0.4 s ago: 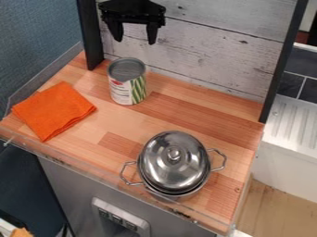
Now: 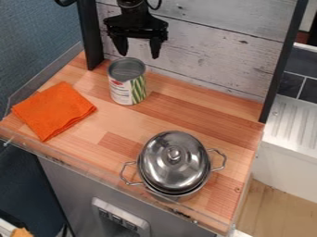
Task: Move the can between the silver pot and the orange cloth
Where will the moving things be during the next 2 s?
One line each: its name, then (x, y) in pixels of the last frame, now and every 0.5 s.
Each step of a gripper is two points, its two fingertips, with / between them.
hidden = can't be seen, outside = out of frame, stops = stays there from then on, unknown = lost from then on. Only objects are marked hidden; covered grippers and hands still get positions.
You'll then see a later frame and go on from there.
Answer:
green bean can: (127, 82) (124, 84) (121, 86) (114, 103) (106, 120)
black robot gripper: (123, 55)/(155, 58) (117, 62)/(149, 66) (111, 68)/(142, 73) (104, 86)/(136, 90) (97, 103)/(129, 107)

